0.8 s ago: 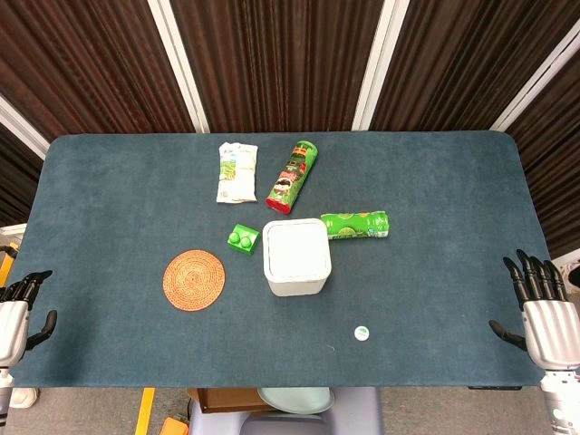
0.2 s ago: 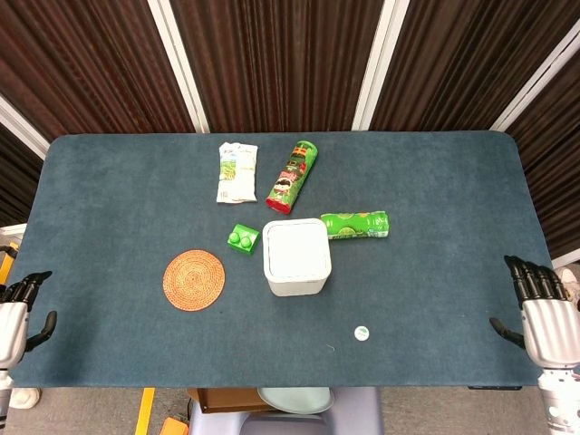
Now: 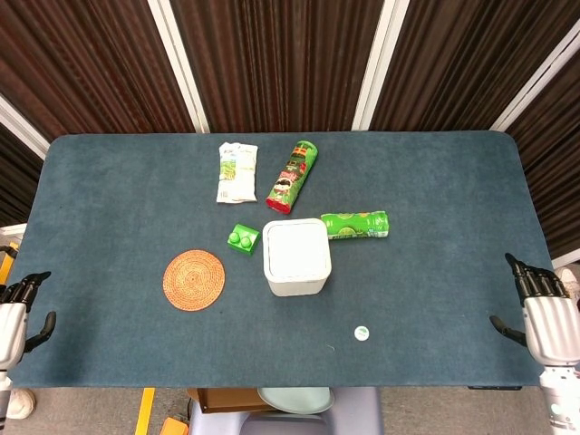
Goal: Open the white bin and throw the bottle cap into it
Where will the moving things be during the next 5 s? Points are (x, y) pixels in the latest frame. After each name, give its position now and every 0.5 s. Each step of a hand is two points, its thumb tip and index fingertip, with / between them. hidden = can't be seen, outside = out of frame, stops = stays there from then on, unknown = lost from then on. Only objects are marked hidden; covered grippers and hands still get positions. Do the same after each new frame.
right robot hand: (491, 316)/(507, 254) (481, 296)/(474, 253) (417, 286)/(393, 261) (371, 274)/(350, 254) (339, 274)/(320, 259) (332, 275)/(312, 259) (333, 273)/(314, 258) (376, 289)/(354, 271) (404, 317)/(385, 289) (395, 333)/(380, 304) (377, 341)/(362, 316)

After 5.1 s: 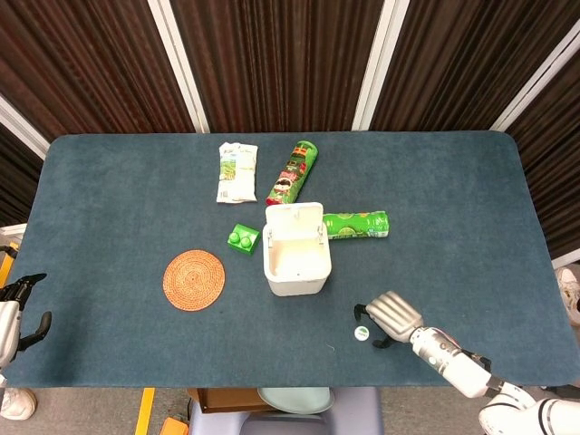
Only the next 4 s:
white and green bottle cap: (362, 334) (362, 334) (364, 334) (357, 321) (336, 290) (316, 259) (305, 256) stops
left robot hand: (48, 313)/(46, 275) (47, 312)/(45, 275) (46, 312)/(44, 275) (50, 313)/(49, 275) (52, 313)/(51, 276) (53, 314)/(52, 277) (53, 314)/(52, 277) (56, 314)/(56, 277) (58, 314)/(59, 277)
right robot hand: (374, 343)/(358, 319) (370, 344)/(354, 324) (368, 343)/(359, 326) (361, 330)/(353, 313) (339, 299)/(332, 281) (317, 269)/(311, 250) (315, 261)/(295, 220) (405, 284)/(394, 239) (472, 301)/(470, 257)

